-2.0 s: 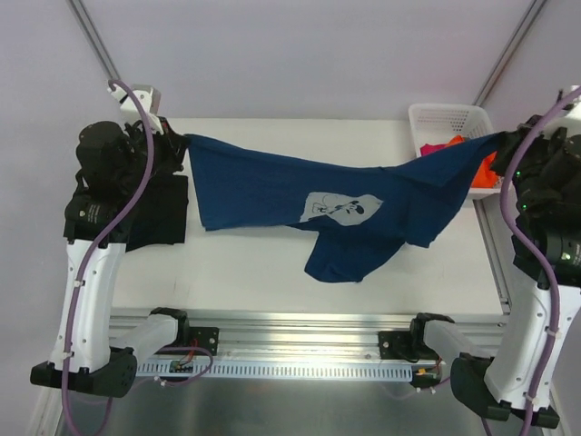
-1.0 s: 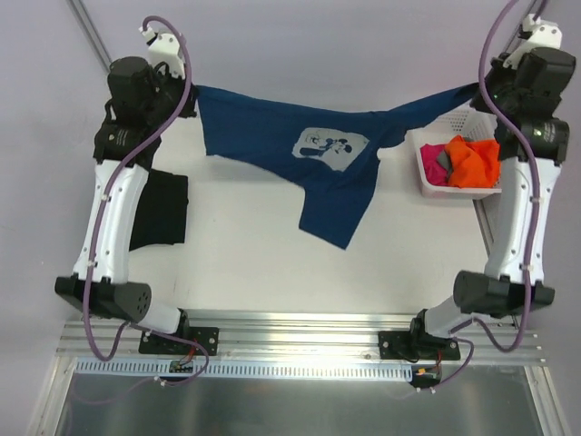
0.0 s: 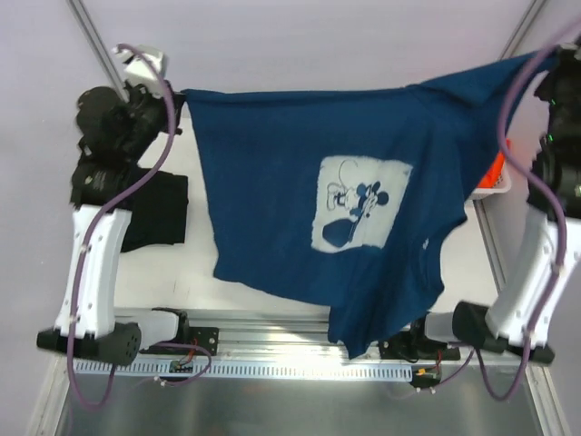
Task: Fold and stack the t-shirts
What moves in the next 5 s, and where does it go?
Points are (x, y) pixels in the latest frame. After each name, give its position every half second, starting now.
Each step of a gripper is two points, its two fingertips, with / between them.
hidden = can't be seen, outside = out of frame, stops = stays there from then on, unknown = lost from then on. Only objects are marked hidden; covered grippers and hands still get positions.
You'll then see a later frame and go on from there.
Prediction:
blue printed t-shirt: (350, 193) (316, 202) (305, 189) (305, 191) (305, 195) (305, 201) stops
robot's left gripper: (182, 93)/(183, 94) (218, 124)/(219, 125) (217, 112)/(217, 113) (208, 137)/(209, 138) (202, 130)/(203, 130) (205, 144)/(206, 144) (194, 151)/(215, 155) (214, 146)/(235, 149) (227, 182)/(250, 185) (201, 212)/(223, 212) (196, 226)/(215, 224)
robot's right gripper: (568, 46)/(568, 46) (420, 117)/(420, 117) (392, 127)/(392, 127) (394, 140)/(394, 140) (399, 137)/(399, 137) (392, 159)/(392, 159) (374, 183)/(385, 181) (372, 169)/(385, 166) (361, 195)/(370, 195) (351, 245)/(360, 245) (342, 291)/(349, 289)

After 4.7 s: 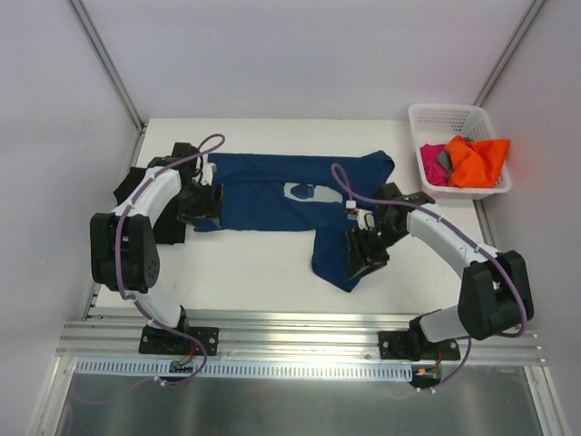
robot's left gripper: (199, 225)/(220, 225) (191, 220)/(211, 218) (187, 211)/(207, 209) (184, 209)/(204, 206) (188, 209)/(208, 204) (188, 209)/(207, 204) (179, 219)/(198, 213) (192, 222)/(205, 217) (194, 229)/(206, 223) (200, 226)/(201, 226) (198, 214)/(199, 214)
robot's right gripper: (347, 278)/(355, 277) (342, 289)/(348, 286) (347, 288)/(354, 285) (345, 291)/(353, 288) (348, 293)/(355, 290) (351, 280)/(351, 280) (359, 263)/(359, 263) (361, 256)/(361, 256) (360, 244)/(360, 244) (360, 244)/(360, 244) (367, 228)/(367, 228)

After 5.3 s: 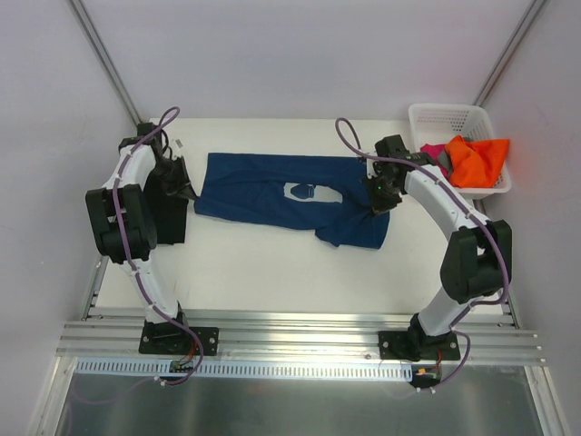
blue printed t-shirt: (300, 193) (300, 190) (299, 185) (298, 183) stops
robot's left gripper: (196, 198)/(196, 197) (198, 186)/(198, 186) (196, 171)/(197, 171) (195, 170)/(196, 170) (198, 164)/(199, 164) (195, 168)/(219, 165) (223, 167)/(245, 163) (230, 180)/(252, 177) (235, 185)/(256, 182) (237, 193)/(258, 191) (237, 191)/(259, 188)
robot's right gripper: (373, 215)/(373, 215) (376, 192)/(376, 192) (382, 173)/(382, 173) (383, 160)/(383, 160) (382, 153)/(382, 153) (372, 162)/(390, 156) (346, 157)/(363, 155) (322, 179)/(335, 183) (328, 171)/(342, 173) (335, 152)/(352, 150) (338, 175)/(354, 172)

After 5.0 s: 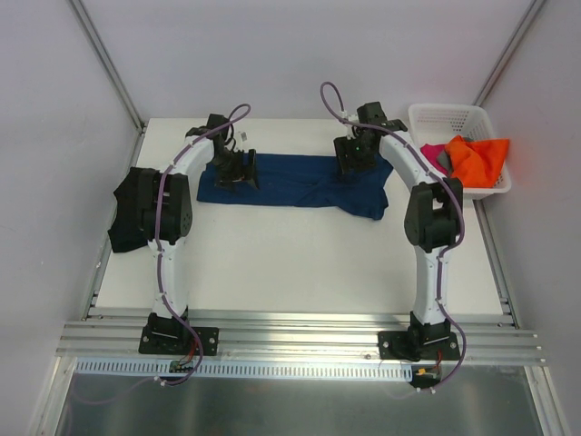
robot's right gripper: (339, 176)/(355, 172) (343, 181)/(355, 179) (348, 169)/(351, 169) (346, 157)/(348, 156) (345, 166)/(354, 164) (348, 171)/(357, 168) (344, 182)/(353, 180) (347, 171)/(347, 171) (347, 159)/(350, 158) (348, 160)/(351, 159) (361, 194)/(367, 192)

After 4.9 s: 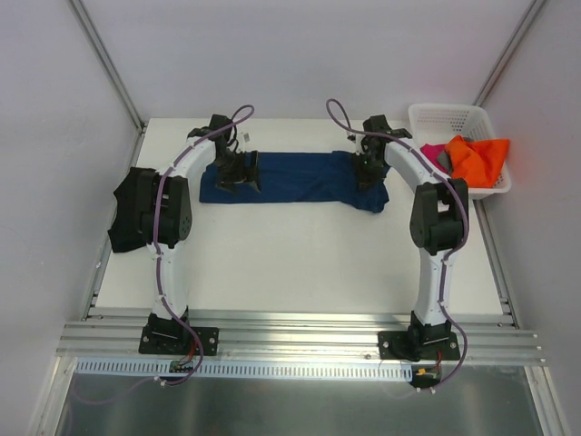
robot's left gripper: (238, 192)/(260, 190) (229, 184)/(251, 183) (216, 183)/(237, 180) (218, 172)/(239, 170) (212, 150)/(235, 150) (215, 169)/(237, 169) (216, 179)/(238, 180) (226, 198)/(249, 200) (219, 217)/(243, 219) (217, 192)/(244, 197) (223, 174)/(250, 180)
robot's right gripper: (358, 191)/(364, 189) (361, 201)/(371, 200) (378, 201)/(389, 201) (376, 192)/(387, 192) (365, 175)/(377, 175) (347, 177)/(358, 181) (344, 177)/(355, 182) (343, 176)/(354, 181) (348, 161)/(359, 165) (346, 161)/(360, 165) (332, 170)/(354, 175)

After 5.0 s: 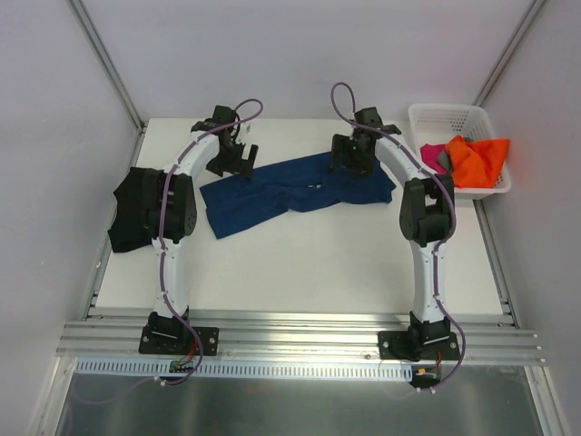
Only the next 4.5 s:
blue printed t-shirt: (297, 187) (299, 186) (300, 184) (301, 191) (298, 202) (289, 206) (288, 206) (287, 206) (286, 207) (291, 209)
robot's left gripper: (223, 175)/(250, 180) (224, 181)/(250, 186) (225, 191)/(251, 196) (243, 227)/(270, 234) (246, 251)/(273, 262) (246, 211)/(273, 222) (226, 207)/(253, 211) (230, 216)/(256, 219) (226, 230)/(253, 232) (242, 251)/(268, 258)
robot's right gripper: (330, 173)/(352, 177) (335, 174)/(358, 179) (337, 163)/(359, 171) (332, 153)/(352, 164) (317, 150)/(336, 159) (316, 152)/(337, 160) (324, 159)/(345, 168) (327, 173)/(348, 181) (324, 166)/(345, 176) (317, 154)/(336, 163)

